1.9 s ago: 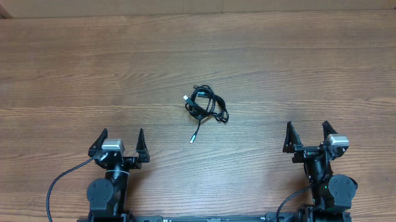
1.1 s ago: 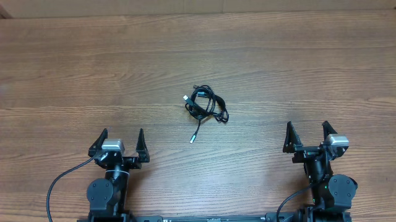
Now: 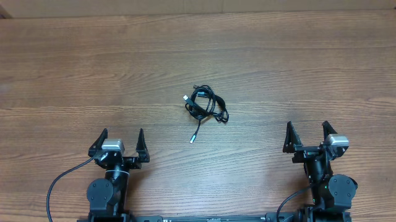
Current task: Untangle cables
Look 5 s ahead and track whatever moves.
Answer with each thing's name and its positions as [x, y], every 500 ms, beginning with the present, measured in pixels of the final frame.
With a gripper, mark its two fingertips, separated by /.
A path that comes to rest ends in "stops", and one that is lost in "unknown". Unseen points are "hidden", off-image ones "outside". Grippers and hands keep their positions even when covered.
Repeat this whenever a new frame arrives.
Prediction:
robot's left gripper: [108, 130]/[141, 130] [108, 130]/[141, 130] [112, 129]/[145, 131] [112, 130]/[145, 132] [113, 134]/[145, 135] [117, 129]/[148, 130] [123, 127]/[152, 128] [127, 129]/[155, 130] [130, 131]/[157, 132] [131, 130]/[158, 132] [131, 127]/[158, 128]

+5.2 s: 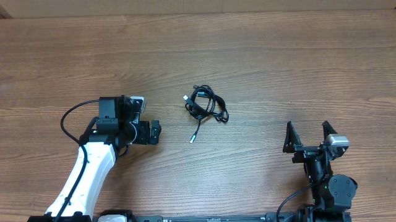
robot's left gripper: [133, 128]/[160, 129] [136, 128]/[163, 129] [136, 128]/[163, 129] [136, 127]/[163, 129] [140, 126]/[166, 127] [151, 98]/[178, 100] [166, 63]/[190, 77] [196, 76]/[212, 97] [187, 76]/[201, 93] [187, 86]/[200, 101] [193, 96]/[193, 96]

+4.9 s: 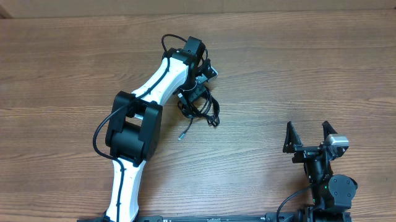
tangled black cable bundle: [199, 107] [196, 99] [185, 95] [180, 94] [184, 92] [195, 100] [207, 109] [218, 118] [228, 124] [233, 127] [236, 128]
robot's left gripper: [193, 95]/[194, 96] [190, 89]/[190, 89] [179, 70]/[180, 70] [177, 72]/[177, 72] [176, 65]/[176, 65] [190, 73]/[190, 74] [209, 84]/[209, 84] [224, 94]/[224, 94] [229, 94]/[229, 95] [238, 100]/[238, 100] [236, 104]/[236, 105]
robot's right gripper: [291, 123]/[323, 122] [291, 123]/[323, 122] [291, 123]/[323, 122] [290, 123]/[322, 121] [274, 136]/[300, 125] [263, 134]/[283, 127] [258, 129]/[262, 123] [257, 130]/[261, 124] [260, 123]/[267, 118] [255, 128]/[263, 119] [257, 125]/[258, 125]

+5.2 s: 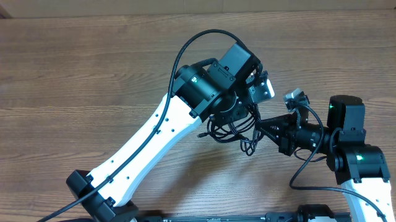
tangled black cable bundle: [236, 128] [227, 116] [222, 111] [224, 119] [231, 125] [233, 125] [231, 120] [228, 115] [237, 122] [237, 117] [228, 106]
robot's left gripper: [235, 104]/[235, 104] [215, 89]/[215, 89] [212, 87]/[212, 87] [219, 97]/[219, 97] [232, 102]/[232, 102] [234, 101]/[234, 101] [216, 84]/[216, 84] [223, 93]/[223, 93] [235, 101]/[235, 101] [237, 100]/[237, 100] [209, 81]/[209, 81]
robot's right gripper: [258, 124]/[258, 124] [257, 124]/[257, 124] [250, 132]/[262, 119] [250, 130]/[263, 115] [254, 126]/[260, 119] [257, 122]/[257, 122] [260, 121]/[260, 121] [256, 122]/[268, 115] [259, 121]/[265, 116] [261, 119]/[261, 119] [261, 118]/[261, 118]

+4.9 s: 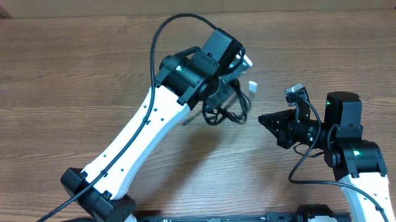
tangled black cable bundle: [226, 104] [232, 112] [237, 119] [237, 118] [235, 115] [233, 111] [238, 116] [241, 118] [244, 117] [245, 119] [241, 119]
robot's left gripper: [214, 84]/[215, 84] [218, 90]/[218, 90] [235, 102]/[235, 102] [236, 100]/[236, 101] [225, 91]/[225, 91] [226, 92]/[226, 92] [236, 103]/[236, 103] [236, 101]/[236, 101] [236, 104]/[236, 104] stops
robot's right gripper: [261, 118]/[261, 118] [255, 121]/[267, 114] [257, 120]/[265, 115] [261, 118]/[261, 118] [261, 117]/[261, 117] [257, 118]/[271, 113] [263, 116]/[263, 116] [265, 111]/[265, 111] [273, 107]/[273, 107] [290, 109]/[290, 109] [276, 104]/[289, 106]

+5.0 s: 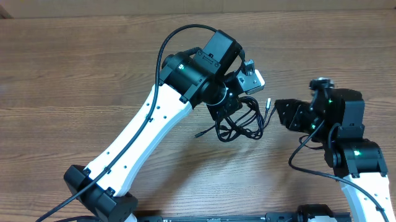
tangled black cable bundle: [241, 119] [236, 122] [239, 121] [239, 119] [239, 116] [239, 116] [239, 116] [238, 117] [237, 116] [241, 99] [243, 80]
robot's left gripper: [234, 105]/[234, 105] [229, 107]/[229, 107] [233, 105]/[233, 106] [229, 104]/[229, 104] [226, 102]/[226, 102] [224, 103]/[224, 103] [224, 103]/[225, 103] [223, 105]/[224, 105] [224, 104]/[224, 104] [228, 88]/[228, 88] [228, 62]/[228, 62]
robot's right gripper: [276, 104]/[289, 106] [260, 115]/[268, 110] [258, 119]/[260, 118] [259, 118]/[259, 118] [261, 110]/[261, 110] [263, 105]/[263, 105] [264, 104]/[265, 104] [274, 101]/[275, 102] [268, 100]/[288, 109] [264, 105]/[286, 115] [263, 104]/[285, 113]

